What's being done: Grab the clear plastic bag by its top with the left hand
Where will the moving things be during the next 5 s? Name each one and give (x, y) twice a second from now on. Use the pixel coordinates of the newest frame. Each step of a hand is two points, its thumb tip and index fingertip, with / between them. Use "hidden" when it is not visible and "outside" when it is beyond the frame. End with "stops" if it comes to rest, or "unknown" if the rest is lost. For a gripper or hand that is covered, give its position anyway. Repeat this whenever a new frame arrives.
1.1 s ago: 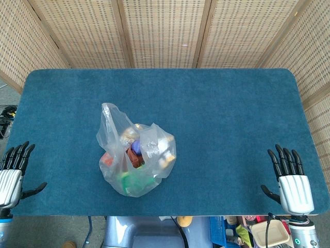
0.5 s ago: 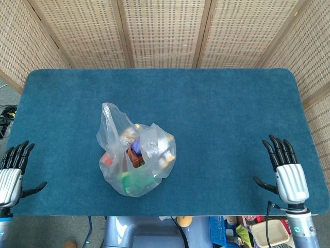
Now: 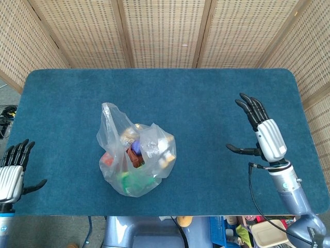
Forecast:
clear plastic bag with items: (137, 154) (137, 154) (137, 154) (134, 154) (130, 154) (129, 153) (129, 154) (132, 155) (135, 156) stops
left robot hand: (46, 180)/(35, 142) (46, 177)/(34, 139) (42, 175)/(28, 138) (40, 174)/(26, 137) (45, 173)/(30, 135) (60, 172)/(47, 131) (79, 171)/(80, 125) (91, 169)/(108, 125) (101, 170)/(126, 130) (113, 180)/(139, 145) (134, 183)/(155, 149)
right robot hand: (226, 145)/(236, 100) (186, 147)/(186, 99) (154, 146)/(147, 98) (135, 140)/(132, 90) (139, 130)/(136, 88) (145, 129)/(138, 94) (144, 131)/(136, 98) (141, 132)/(133, 100) (139, 132)/(130, 100) (137, 130)/(125, 97) (132, 129)/(118, 96)

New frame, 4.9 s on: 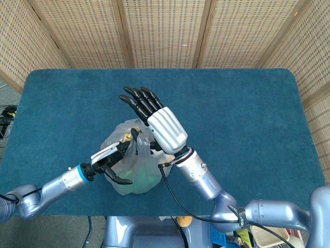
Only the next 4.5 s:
clear plastic bag with items: (137, 157) (137, 159) (137, 160) (137, 159) (138, 159) (139, 158) (141, 156) (142, 155) (143, 155) (150, 151)
left robot hand: (132, 182)/(153, 148) (142, 186)/(163, 155) (157, 187)/(172, 154) (171, 183)/(182, 148) (176, 180)/(192, 146) (181, 177)/(198, 143) (185, 175)/(197, 140) (183, 168)/(195, 130) (168, 157)/(184, 115) (144, 138)/(156, 98)
right robot hand: (133, 129)/(119, 96) (130, 128)/(116, 96) (125, 130)/(110, 97) (124, 136)/(107, 100) (127, 147)/(107, 104) (138, 150)/(116, 107) (160, 142)/(140, 104) (188, 148)/(172, 108) (237, 143)/(235, 103) (246, 157)/(249, 121)

